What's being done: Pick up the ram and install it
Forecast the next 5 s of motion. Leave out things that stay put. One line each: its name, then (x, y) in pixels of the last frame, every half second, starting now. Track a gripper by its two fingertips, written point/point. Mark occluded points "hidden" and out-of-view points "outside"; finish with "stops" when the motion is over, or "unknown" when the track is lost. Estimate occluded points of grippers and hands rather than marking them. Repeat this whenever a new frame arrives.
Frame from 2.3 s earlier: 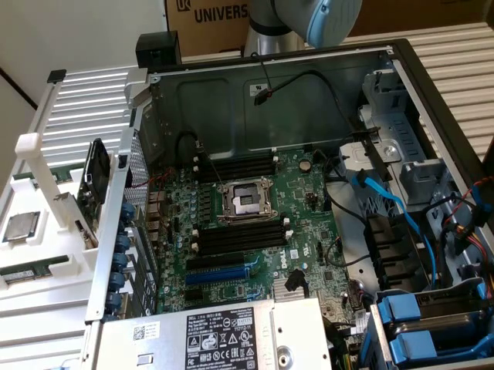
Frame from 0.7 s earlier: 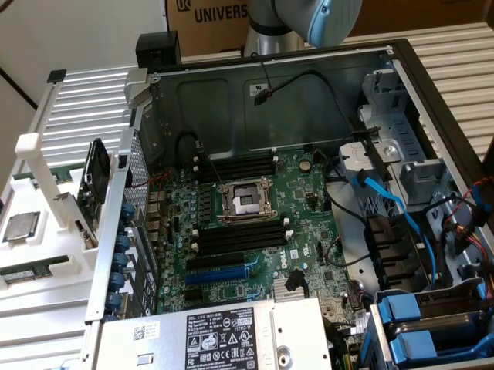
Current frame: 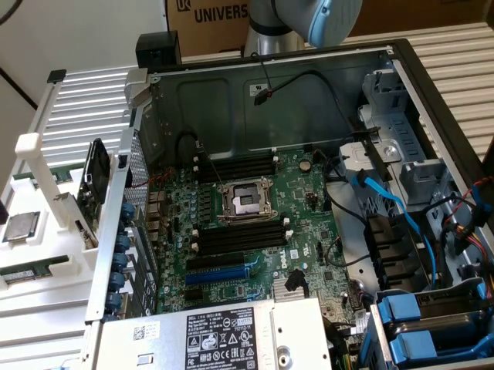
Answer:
black robot gripper: (0, 224)/(3, 218) (1, 228)/(4, 221) (3, 233)/(6, 226) (5, 239)/(9, 231) (8, 243)/(11, 235) (8, 244)/(12, 236) (8, 244)/(12, 236) (9, 245)/(13, 237) (9, 246)/(13, 237) (11, 248)/(15, 240) (14, 252)/(17, 244)

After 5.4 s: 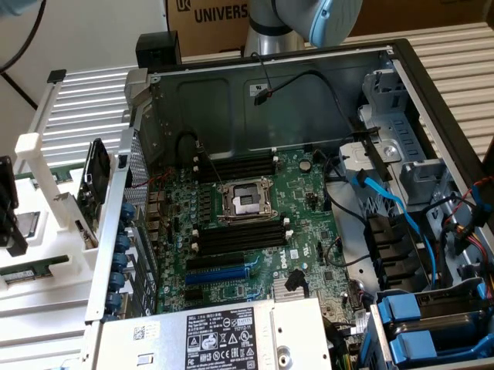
black robot gripper: (16, 256)/(20, 247) (17, 257)/(21, 248) (17, 258)/(21, 248) (17, 260)/(21, 248) (17, 261)/(22, 248) (19, 265)/(23, 252) (21, 269)/(25, 255) (22, 271)/(25, 257) (22, 272)/(25, 259) stops

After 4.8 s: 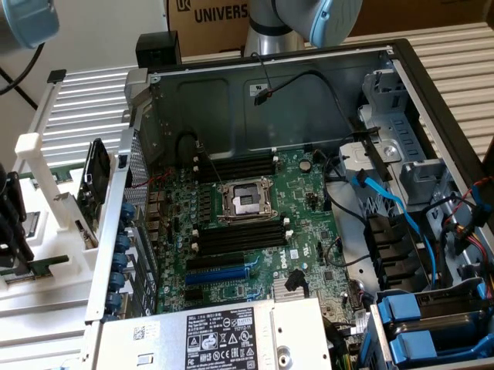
green RAM stick: (28, 269) (28, 269) (28, 269) (28, 268) (28, 267) (28, 267) (28, 267) (24, 260) (20, 250) (12, 236) (6, 221)
black robot gripper: (22, 274)/(26, 261) (22, 274)/(26, 262) (23, 272)/(26, 264) (23, 271)/(25, 265) (23, 270)/(25, 265) (23, 270)/(25, 265) (23, 269)/(25, 264) (19, 262)/(21, 258) (12, 251)/(15, 247) (5, 238)/(7, 233) (0, 230)/(2, 225)

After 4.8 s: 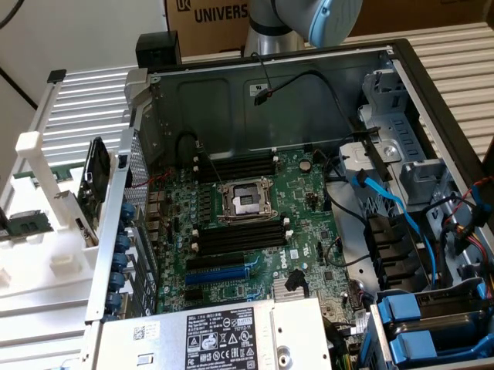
green RAM stick: (7, 228) (6, 209) (4, 190) (3, 171) (2, 152) (2, 134) (2, 121) (3, 111) (5, 105) (10, 100) (16, 96)
black robot gripper: (0, 230)/(2, 225) outside outside outside outside outside outside outside outside outside (10, 94)/(14, 90)

